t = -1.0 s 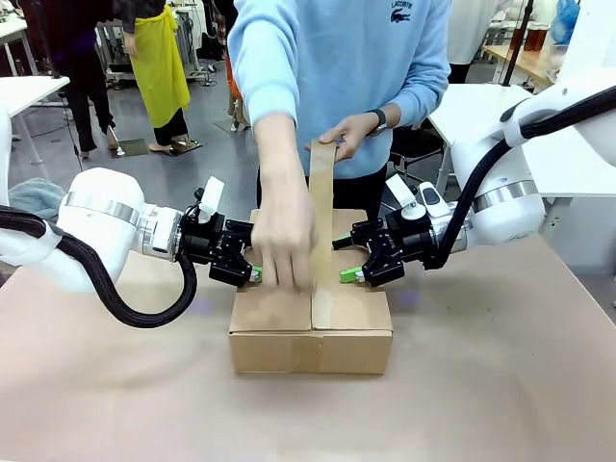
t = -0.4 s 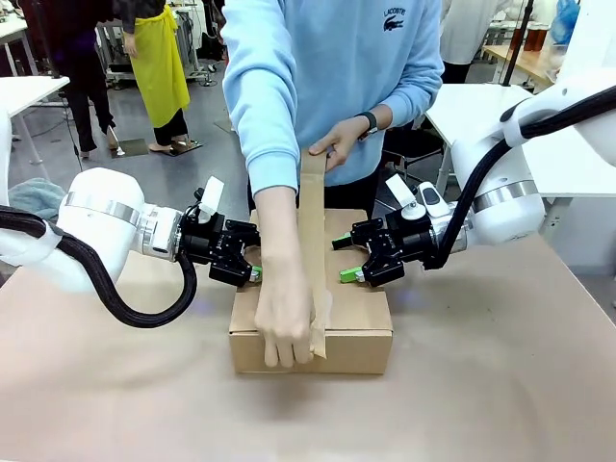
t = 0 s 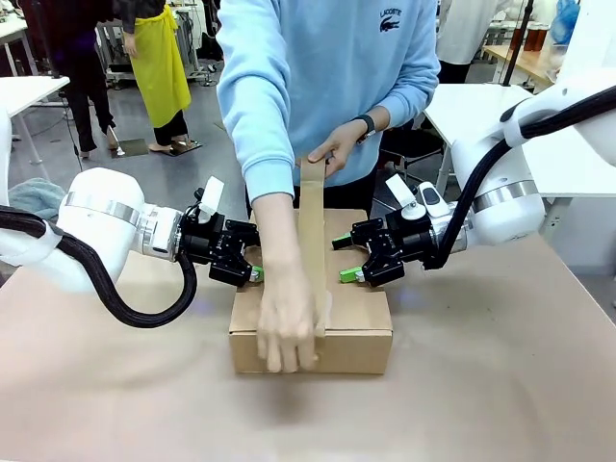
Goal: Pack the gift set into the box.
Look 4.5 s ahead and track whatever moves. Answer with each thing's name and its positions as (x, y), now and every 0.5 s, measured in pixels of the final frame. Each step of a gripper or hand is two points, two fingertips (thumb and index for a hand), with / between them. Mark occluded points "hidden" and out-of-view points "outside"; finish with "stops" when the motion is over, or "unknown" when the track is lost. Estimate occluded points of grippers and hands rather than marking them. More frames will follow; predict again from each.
brown packing tape strip: (312, 264) (311, 269) (310, 273) (309, 276) (309, 278) (309, 281) stops
brown packing tape roll: (313, 170) (312, 176) (311, 181) (311, 185) hidden hidden (348, 196) hidden hidden hidden
hand on the left: (317, 354)/(309, 369) (337, 317)/(318, 356) (351, 276)/(324, 334) (342, 234)/(320, 288) (339, 204)/(320, 252) (334, 196)/(318, 228) (327, 204)/(315, 214) (299, 210)/(290, 217) (267, 215)/(260, 225) (247, 218)/(242, 230)
hand on the right: (309, 159)/(323, 178) (307, 165)/(322, 183) (306, 171)/(321, 188) (305, 175)/(321, 191) (310, 178)/(321, 197) (321, 181)/(332, 199) (334, 183)/(351, 198) (343, 192)/(358, 206) (350, 203)/(363, 216) (354, 209)/(366, 221)
robot's left gripper: (274, 278)/(278, 246) (274, 278)/(278, 246) (274, 278)/(278, 246) (274, 278)/(278, 246) (274, 278)/(278, 246) (274, 278)/(278, 246) (274, 278)/(278, 246) (274, 277)/(278, 245) (132, 191)/(146, 161) (77, 186)/(94, 157)
robot's right gripper: (332, 247)/(340, 277) (332, 247)/(340, 277) (332, 248)/(340, 277) (332, 248)/(340, 277) (332, 248)/(340, 277) (332, 248)/(340, 277) (332, 248)/(340, 277) (332, 248)/(341, 277) (448, 162)/(463, 192) (541, 161)/(542, 188)

